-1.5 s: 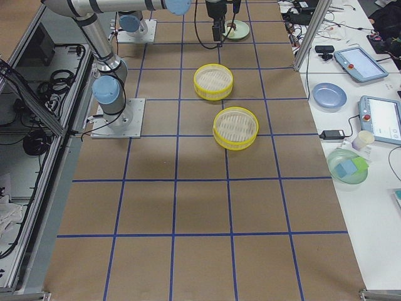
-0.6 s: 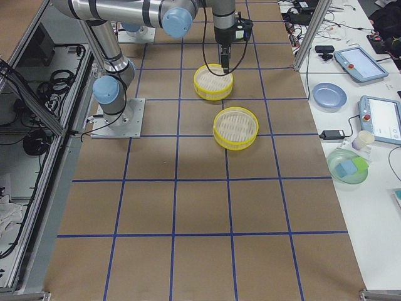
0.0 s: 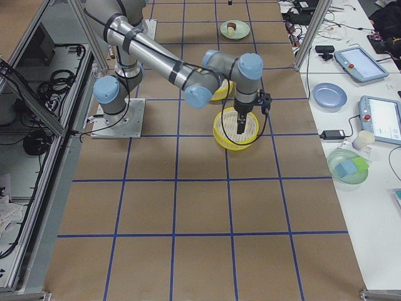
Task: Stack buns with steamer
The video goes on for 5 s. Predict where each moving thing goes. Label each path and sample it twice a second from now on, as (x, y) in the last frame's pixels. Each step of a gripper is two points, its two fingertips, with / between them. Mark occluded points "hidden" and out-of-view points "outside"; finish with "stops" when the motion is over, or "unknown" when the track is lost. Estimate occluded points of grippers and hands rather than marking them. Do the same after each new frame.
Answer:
yellow steamer basket: (236, 128) (236, 128) (236, 128) (236, 128) (235, 126) (234, 124) (233, 121) (232, 118) (232, 114) (234, 108) (231, 96)
white bun: (231, 31) (231, 31) (231, 31) (231, 31) (232, 31) (234, 30) (228, 41) (222, 53) (218, 60) hidden hidden
left gripper: (230, 5)/(230, 2) (230, 14)/(230, 10) (230, 23)/(230, 19) (230, 32)/(231, 28) (232, 31)/(232, 28) (234, 30)/(234, 27) (228, 41)/(228, 38) (221, 53)/(221, 50) (216, 63)/(216, 60) (214, 70)/(214, 66) (221, 50)/(221, 46)
right gripper: (240, 134)/(241, 129) (240, 139)/(240, 135) (239, 145)/(239, 140) (239, 150)/(239, 146) (238, 147)/(238, 143) (238, 143)/(238, 141) (237, 140)/(237, 138) (236, 137)/(236, 135) (235, 133)/(235, 130) (236, 126)/(236, 123) (232, 113)/(232, 110)

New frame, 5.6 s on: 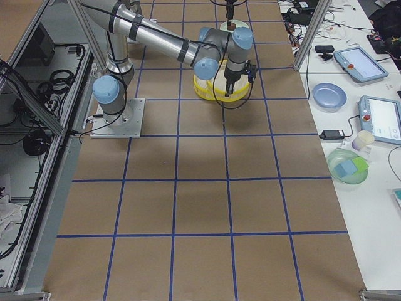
yellow steamer basket: (228, 82) (224, 78) (219, 75) (215, 72) stops
left gripper: (229, 26)/(229, 22) (230, 26)/(230, 22) (230, 26)/(230, 22) (230, 26)/(230, 22) (230, 27)/(230, 24) (231, 26)/(231, 23) (232, 24)/(232, 21) (231, 25)/(231, 22) (227, 31)/(227, 28) (222, 38)/(222, 35) (217, 46)/(217, 43)
right gripper: (227, 97)/(227, 94) (223, 94)/(223, 91) (218, 90)/(218, 88) (213, 87)/(213, 85) (212, 88)/(212, 84) (214, 86)/(214, 82) (216, 83)/(216, 79) (222, 72)/(222, 67) (227, 63)/(227, 59) (229, 61)/(229, 56) (230, 60)/(230, 55)

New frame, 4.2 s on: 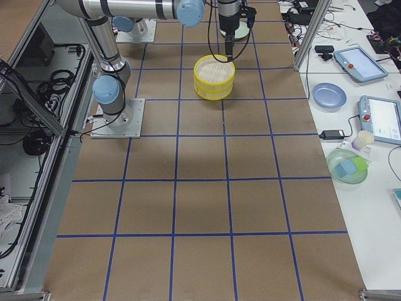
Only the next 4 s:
brown bun: hidden hidden hidden (212, 55) (210, 62) (209, 68) stops
left gripper: (226, 34)/(226, 31) (220, 41)/(220, 38) (215, 49)/(215, 46) (211, 54)/(211, 51) (215, 48)/(215, 45) (218, 44)/(218, 40) outside outside outside
right gripper: (229, 61)/(229, 57) (230, 60)/(230, 56) (230, 59)/(230, 55) (230, 58)/(230, 54) (230, 58)/(230, 53) (229, 57)/(229, 52) (227, 55)/(227, 50) (224, 54)/(224, 50) (222, 54)/(222, 50)

